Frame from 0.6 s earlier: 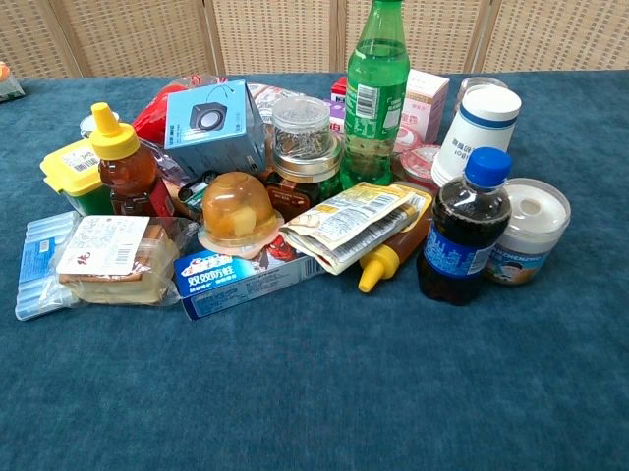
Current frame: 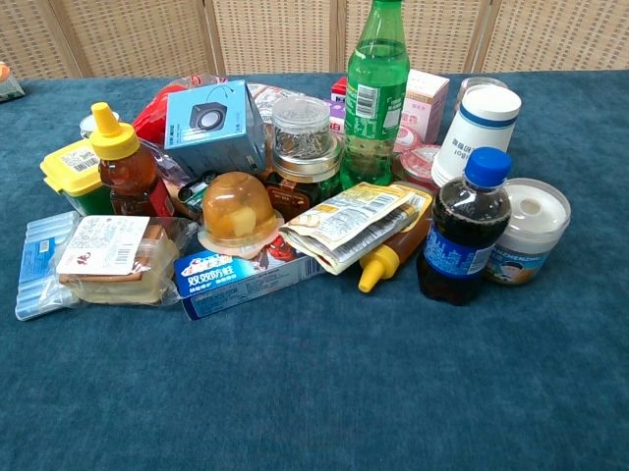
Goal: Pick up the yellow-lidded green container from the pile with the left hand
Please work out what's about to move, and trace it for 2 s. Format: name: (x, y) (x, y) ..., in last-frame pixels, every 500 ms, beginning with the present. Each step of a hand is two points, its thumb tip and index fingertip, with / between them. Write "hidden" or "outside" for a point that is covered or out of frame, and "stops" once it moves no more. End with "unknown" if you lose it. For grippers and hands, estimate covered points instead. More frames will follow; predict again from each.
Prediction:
yellow-lidded green container: (85, 180) (85, 180) (85, 180) (81, 180) (61, 128)
left robot hand: outside (42, 69)/(30, 0) (44, 193)/(100, 103) (65, 214)/(111, 131) (54, 162)/(93, 95)

